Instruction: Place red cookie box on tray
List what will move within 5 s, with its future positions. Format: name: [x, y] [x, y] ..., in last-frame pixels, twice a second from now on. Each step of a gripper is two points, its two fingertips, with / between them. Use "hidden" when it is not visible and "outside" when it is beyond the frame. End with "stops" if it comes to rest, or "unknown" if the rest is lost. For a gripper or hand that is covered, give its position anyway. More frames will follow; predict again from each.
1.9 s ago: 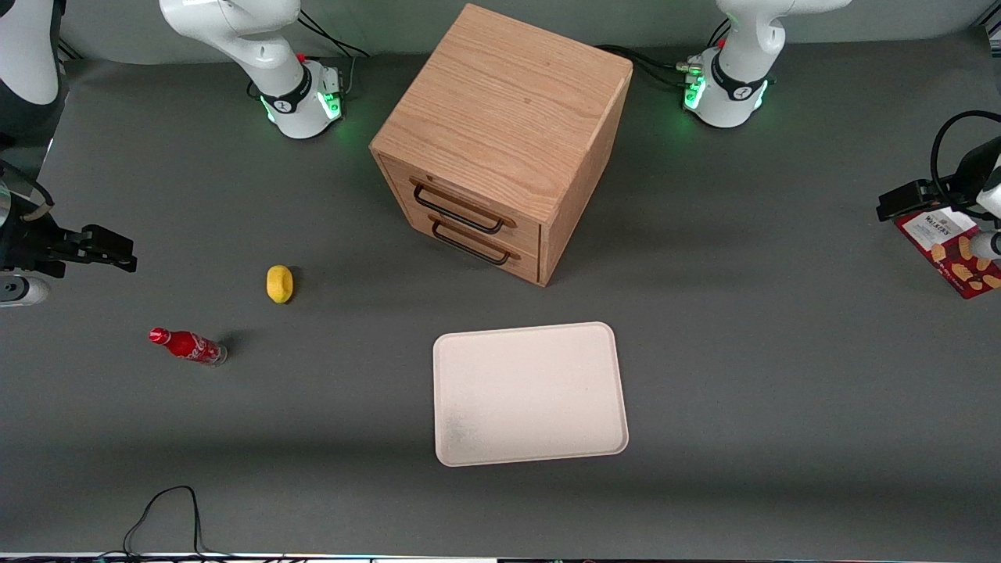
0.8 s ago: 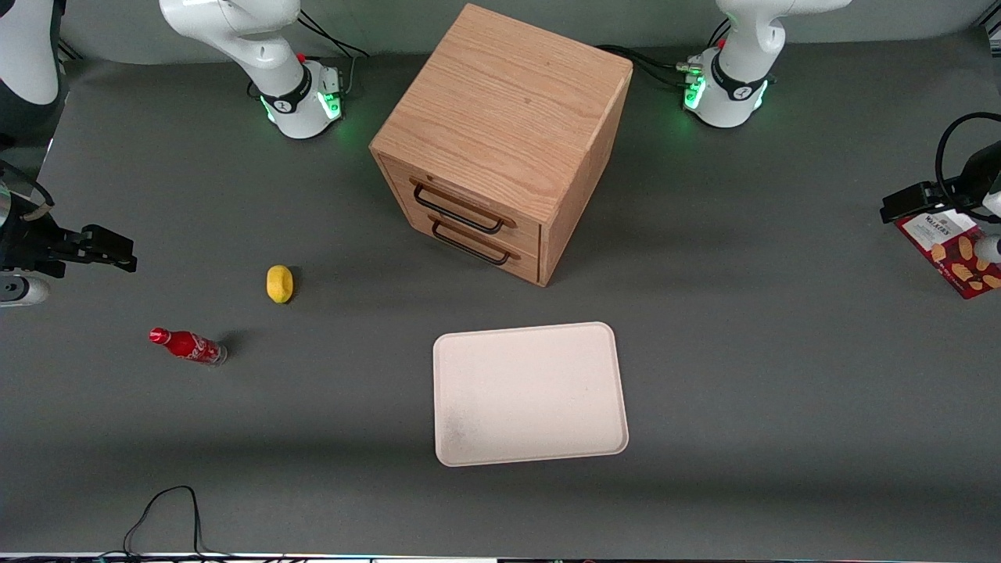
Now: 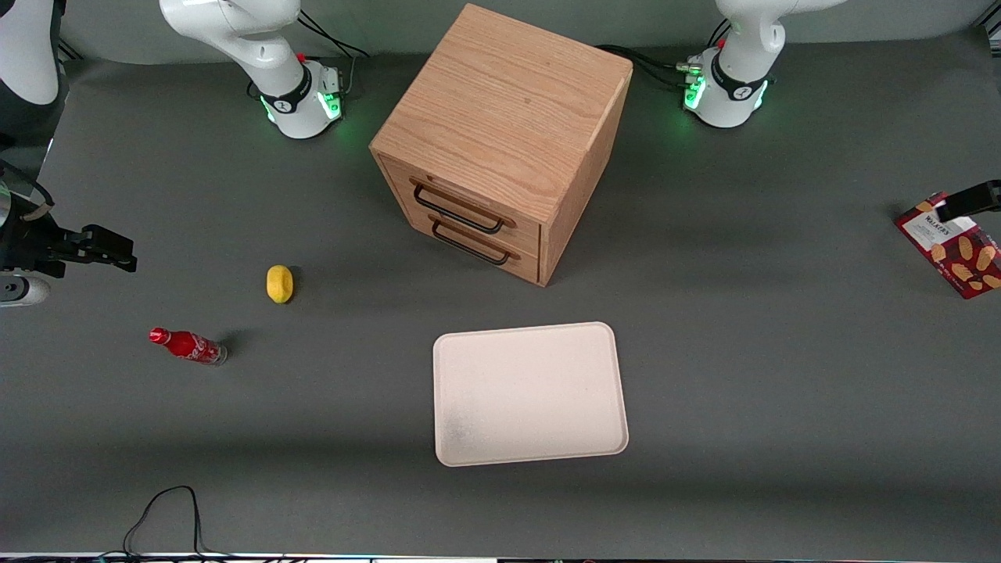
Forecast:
gripper: [942, 215]/outside outside outside outside outside [972, 241]/outside [956, 252]/[987, 228] [956, 251]/[981, 233] [965, 244]/[966, 243] [988, 240]/[989, 239] outside

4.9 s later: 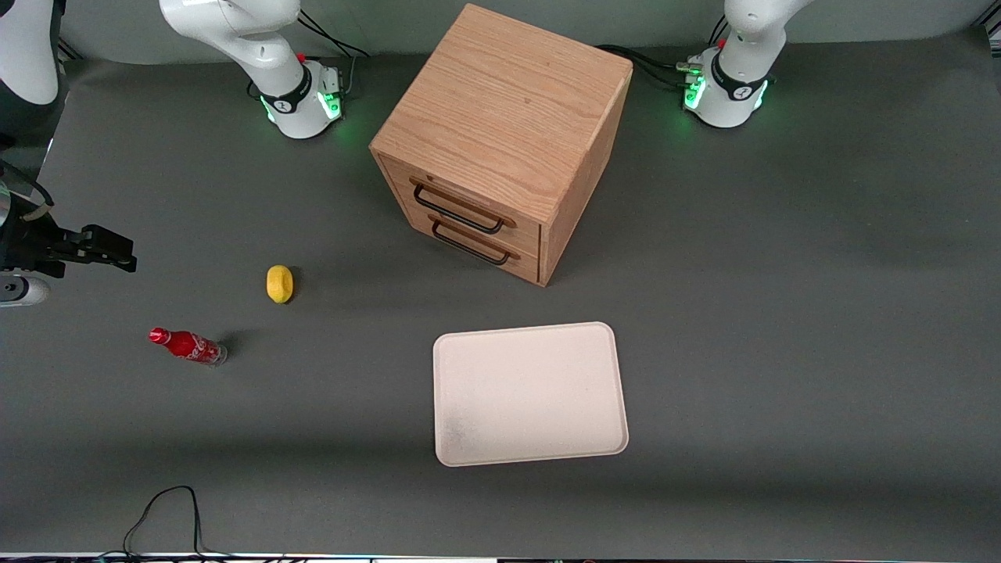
red cookie box: hidden hidden [967, 231] [788, 290] [630, 341] [600, 360] [597, 369] stops
gripper: outside outside outside [789, 290]/[791, 289] [622, 346]/[624, 346] [603, 363]/[604, 362] [600, 369]/[602, 369] [602, 373]/[605, 373] [587, 375]/[624, 371] [612, 384]/[657, 377] [708, 332]/[761, 326]

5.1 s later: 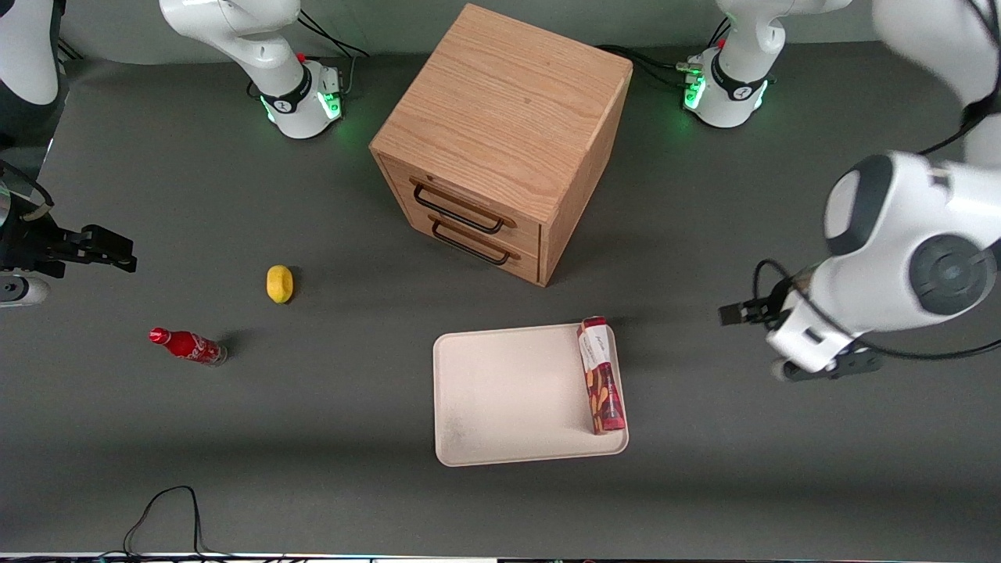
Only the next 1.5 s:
gripper: [727, 317]/[780, 310] [817, 250]/[879, 241] [875, 226]/[941, 215] [885, 220]/[953, 208]

